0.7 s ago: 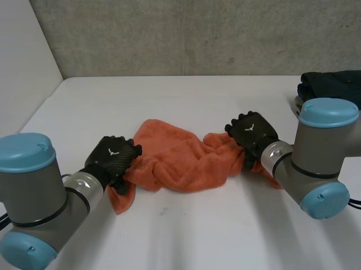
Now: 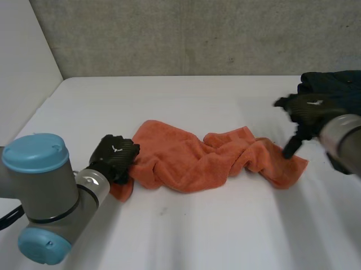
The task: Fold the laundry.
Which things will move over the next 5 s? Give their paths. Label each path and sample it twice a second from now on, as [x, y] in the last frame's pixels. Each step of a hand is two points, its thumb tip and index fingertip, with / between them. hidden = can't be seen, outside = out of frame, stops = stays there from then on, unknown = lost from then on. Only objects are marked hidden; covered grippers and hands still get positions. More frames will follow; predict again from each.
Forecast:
orange towel: [201, 160] [206, 159] [210, 157] [208, 159] [196, 167] [187, 155] [187, 92] [189, 86] [187, 142] [187, 143] [188, 138]
left robot hand: [124, 181]/[135, 157] [112, 159]/[119, 139] [100, 138]/[104, 120] [95, 130]/[96, 115] [98, 144]/[99, 128] [97, 125]/[98, 111] [82, 68]/[81, 53] [80, 102]/[81, 86] [86, 179]/[93, 157] [79, 195]/[93, 163] [75, 179]/[90, 147]
right robot hand: [286, 156]/[275, 105] [303, 137]/[297, 100] [321, 118]/[319, 95] [324, 124]/[320, 105] [305, 165]/[291, 136] [298, 143]/[284, 116] [308, 56]/[303, 41] [305, 93]/[300, 80] [297, 159]/[290, 148] [297, 163]/[290, 152] [303, 152]/[295, 140]

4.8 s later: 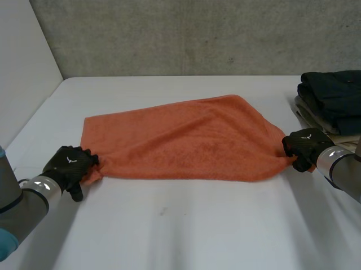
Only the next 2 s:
orange towel: [187, 143] [190, 131] [192, 118] [189, 119] [184, 127]
left robot hand: [78, 199]/[96, 163] [70, 149]/[81, 122] [62, 99]/[65, 81] [65, 103]/[66, 89] [73, 134]/[75, 121]
right robot hand: [296, 166]/[289, 155] [312, 131]/[304, 119] [328, 96]/[319, 83] [318, 106]/[310, 94] [297, 139]/[289, 128]

